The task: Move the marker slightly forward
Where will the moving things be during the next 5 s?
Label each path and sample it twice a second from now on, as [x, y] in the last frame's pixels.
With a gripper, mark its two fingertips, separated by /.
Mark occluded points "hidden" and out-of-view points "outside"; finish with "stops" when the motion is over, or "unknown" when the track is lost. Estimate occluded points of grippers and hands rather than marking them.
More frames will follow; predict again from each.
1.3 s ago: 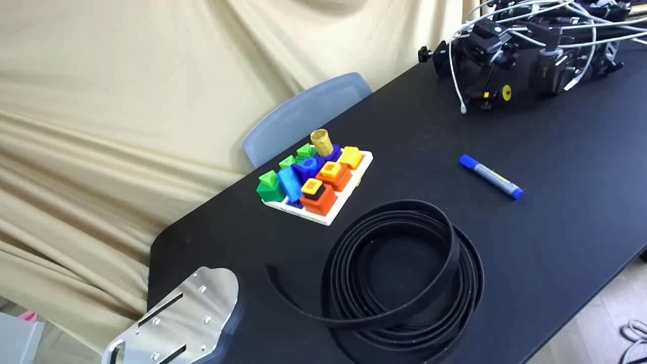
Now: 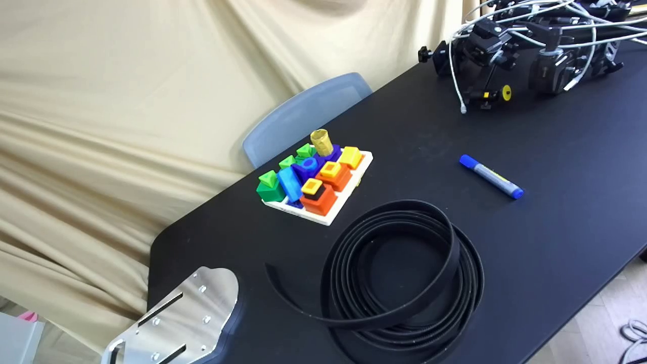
blue-capped marker: [491, 177] [491, 177] [491, 177] [491, 177] [491, 177] [490, 177] [490, 178] [486, 180] [472, 166] [452, 145] [444, 145]
black robot gripper: outside outside [533, 50]/[580, 24] [524, 72]/[570, 48] [504, 128]/[541, 98] [485, 153]/[514, 126] [466, 178]/[487, 154] [463, 179]/[471, 168] [451, 164]/[456, 155] [433, 144]/[438, 135] [426, 145]/[431, 137]

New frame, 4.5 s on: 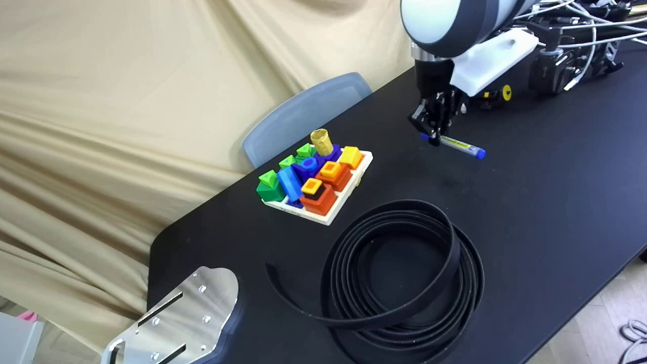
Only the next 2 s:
blue-capped marker: [453, 145] [445, 144] [442, 154] [445, 153] [447, 150]
black robot gripper: [434, 144]/[439, 135] [426, 144]/[432, 136] [424, 153]/[429, 145] [417, 155]/[432, 140] [410, 149]/[437, 125]

